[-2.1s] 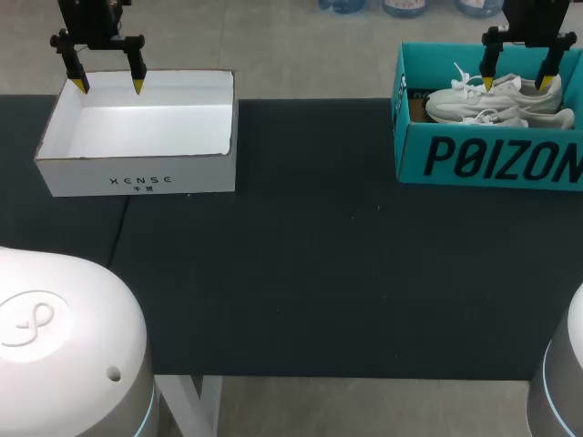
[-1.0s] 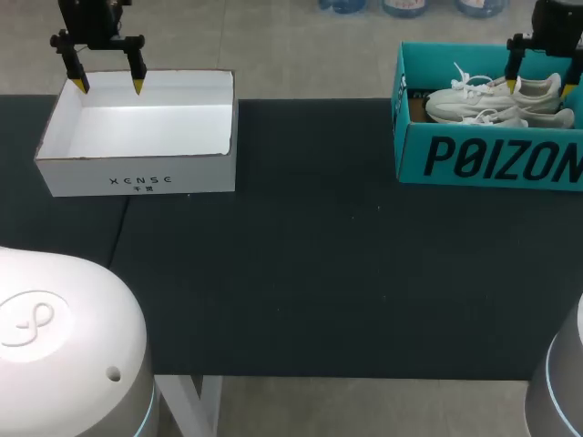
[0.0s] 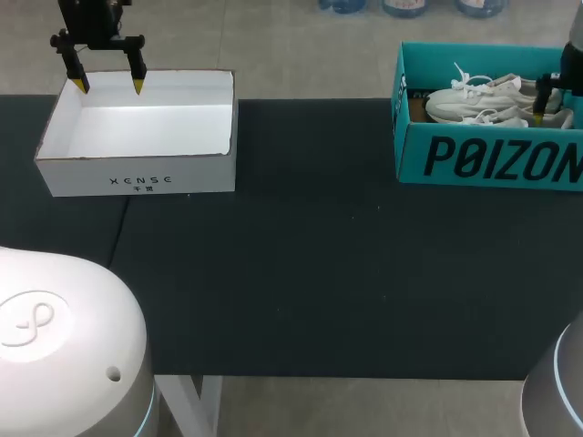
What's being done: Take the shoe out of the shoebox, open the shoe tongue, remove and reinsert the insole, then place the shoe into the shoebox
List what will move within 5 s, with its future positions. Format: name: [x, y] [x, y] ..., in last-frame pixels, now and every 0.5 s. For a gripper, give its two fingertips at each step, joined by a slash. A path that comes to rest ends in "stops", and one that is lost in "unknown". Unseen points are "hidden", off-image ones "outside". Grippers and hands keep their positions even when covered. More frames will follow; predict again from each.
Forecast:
white sneaker: [501, 130] [499, 129] [505, 119] [513, 94] [507, 79] [458, 132] [409, 184] [361, 237] [326, 249] [311, 257] [311, 254]
robot's right gripper: [539, 124]/[581, 129] [547, 135]/[571, 138] [571, 129]/[578, 130] outside [581, 95]/outside [570, 124]/[577, 125] [510, 186]/[517, 187] [447, 229]/[454, 229] [407, 242]/[413, 241] [376, 248]/[394, 247] [355, 221]/[402, 212]

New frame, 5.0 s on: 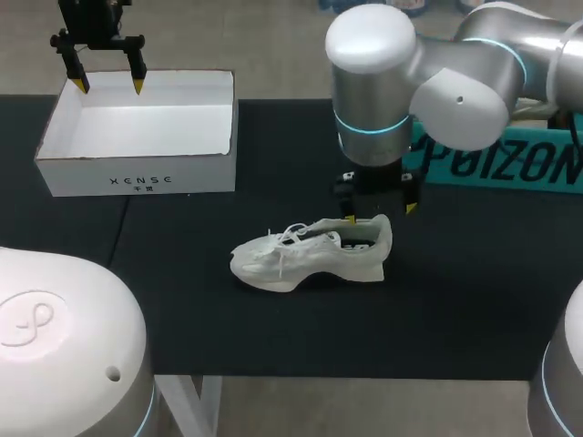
robot's right gripper: [355, 221]/[402, 212] [377, 196]/[421, 178] [398, 203]/[422, 177] [412, 193]/[421, 168] [441, 193]/[430, 168] [439, 190]/[426, 155] [434, 219]/[428, 178] [422, 244]/[415, 204] [405, 257]/[399, 222] [385, 267]/[380, 234] [369, 273]/[364, 241]

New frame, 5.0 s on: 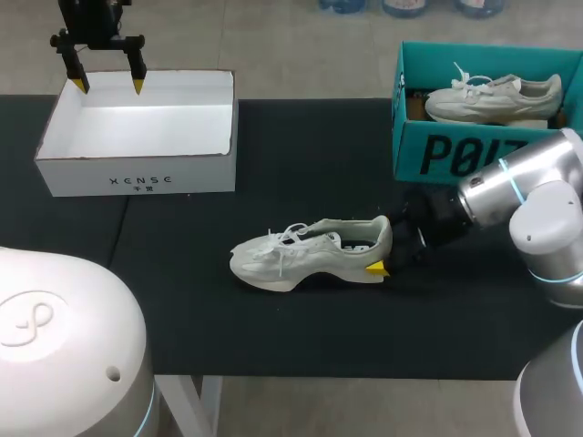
robot's left gripper: [90, 92]/[136, 91] [90, 92]/[136, 91] [90, 92]/[136, 91] [91, 95]/[137, 94] [140, 124]/[187, 122] [157, 137]/[205, 137] [206, 143]/[255, 141] [264, 175]/[311, 172] [289, 206]/[335, 205] [299, 225]/[344, 229] [309, 225]/[352, 234]

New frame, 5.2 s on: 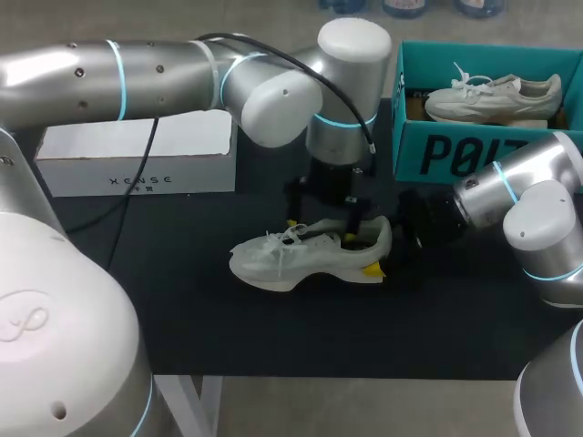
robot's left gripper: [299, 230]/[343, 239] [287, 226]/[333, 230] [306, 225]/[327, 224] [319, 220]/[319, 220] [299, 222]/[299, 222] [244, 226]/[244, 226] [267, 206]/[287, 206] [284, 199]/[327, 211] [307, 206]/[349, 223] [312, 226]/[353, 243] [291, 229]/[334, 241]

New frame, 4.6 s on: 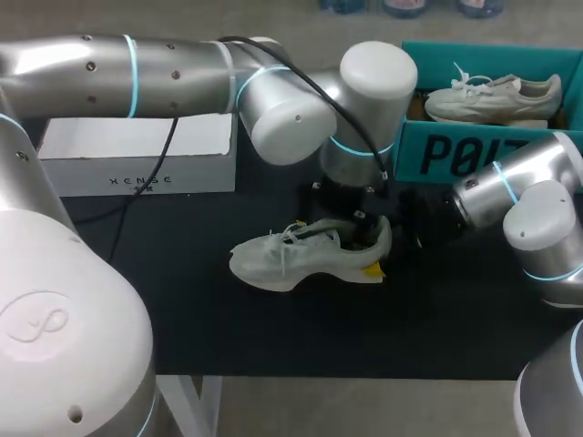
robot's left gripper: [309, 229]/[350, 245] [288, 228]/[331, 239] [304, 225]/[317, 226] [301, 227]/[306, 227] [294, 224]/[314, 224] [307, 221]/[308, 222] [291, 234]/[292, 234] [253, 246]/[254, 246] [245, 242]/[279, 238] [239, 212]/[283, 214] [249, 199]/[281, 211]

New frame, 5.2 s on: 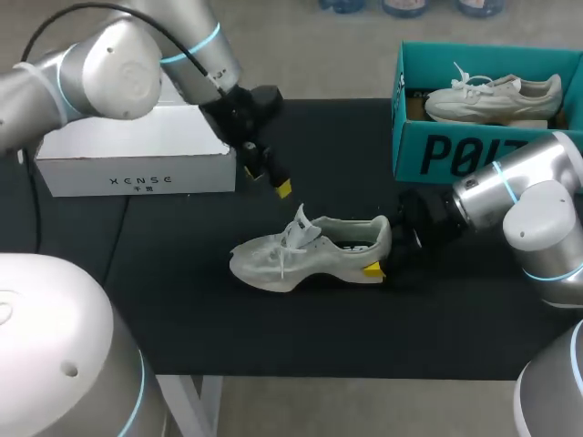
robot's left gripper: [259, 179]/[285, 194] [296, 163]/[300, 175] [305, 172]/[305, 172] [324, 179]/[324, 179] [340, 185]/[340, 185] [346, 216]/[346, 216] [345, 215]/[345, 215] [346, 238]/[346, 238] [347, 250]/[347, 250] [340, 262]/[340, 262] [331, 266]/[330, 274]

